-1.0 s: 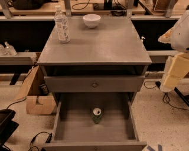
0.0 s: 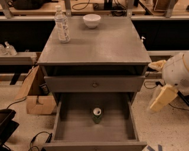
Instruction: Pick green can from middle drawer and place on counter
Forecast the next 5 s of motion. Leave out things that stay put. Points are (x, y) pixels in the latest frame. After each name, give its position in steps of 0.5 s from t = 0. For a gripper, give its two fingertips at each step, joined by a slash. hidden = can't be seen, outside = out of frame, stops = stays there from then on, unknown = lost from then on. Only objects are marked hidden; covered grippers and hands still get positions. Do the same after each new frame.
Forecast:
robot gripper: (149, 65)/(149, 111) (140, 72)/(138, 114) (132, 79)/(127, 117) (125, 85)/(117, 120) (118, 89)/(111, 122) (112, 94)/(104, 123) (106, 98)/(100, 126) (100, 100)/(95, 125) (93, 103)/(89, 122) (89, 106)/(87, 119) (89, 108)/(87, 117)

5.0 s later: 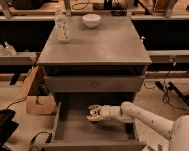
green can: (94, 116) (94, 116) (99, 116) (108, 111) (118, 92) (123, 68) (123, 42) (114, 42) (105, 41) stops
robot gripper: (89, 108)/(87, 117) (89, 108)/(87, 117) (93, 107)/(92, 117) (102, 102)/(101, 112) (111, 81)/(110, 91) (117, 56)/(116, 65) (118, 29)/(115, 36) (109, 29)/(106, 35) (101, 30)/(97, 35) stops

